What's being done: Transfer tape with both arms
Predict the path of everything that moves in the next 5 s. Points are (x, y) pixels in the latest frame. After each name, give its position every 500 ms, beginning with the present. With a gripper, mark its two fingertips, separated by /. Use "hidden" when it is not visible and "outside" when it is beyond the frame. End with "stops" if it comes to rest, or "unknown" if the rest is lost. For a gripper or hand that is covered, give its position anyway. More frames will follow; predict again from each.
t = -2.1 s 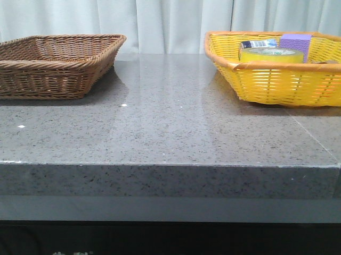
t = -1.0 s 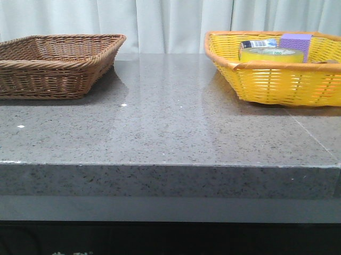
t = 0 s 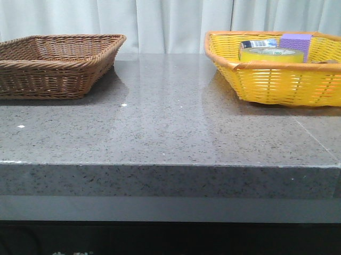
yellow tape roll: (272, 63) (272, 63) (272, 63) (272, 63) (272, 63) (272, 63) (272, 63) (272, 52) (265, 24) (242, 5) (166, 39)
robot's right gripper: outside outside outside outside outside (283, 38)/(313, 41) (278, 59)/(296, 61) (283, 52)/(294, 53) outside outside (159, 24)/(164, 20)

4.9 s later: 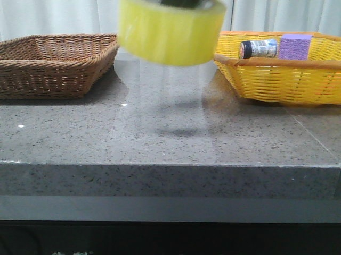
yellow tape roll: (170, 30) (142, 87) (148, 90) (147, 99) stops
robot's left gripper: outside outside outside outside outside outside outside outside/(78, 6) (138, 61)/(141, 74) (145, 100)/(148, 113) (147, 111)/(148, 118)
robot's right gripper: (168, 13)/(173, 10) (143, 69)/(148, 63) (149, 74)/(153, 68) (145, 74)/(152, 64) outside outside outside outside stops

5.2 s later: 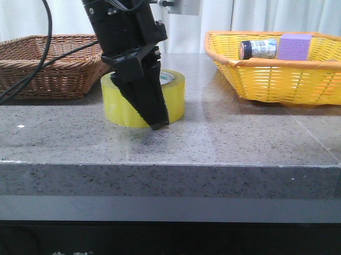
yellow tape roll: (143, 98) (144, 58) (92, 11) (48, 24) (42, 43) (47, 59) stops
robot's left gripper: (147, 112)/(149, 117) (153, 71)/(155, 75) (119, 1)/(127, 3) (63, 21)/(72, 22) (64, 60)/(72, 61) (52, 40)/(75, 42) outside outside outside stops

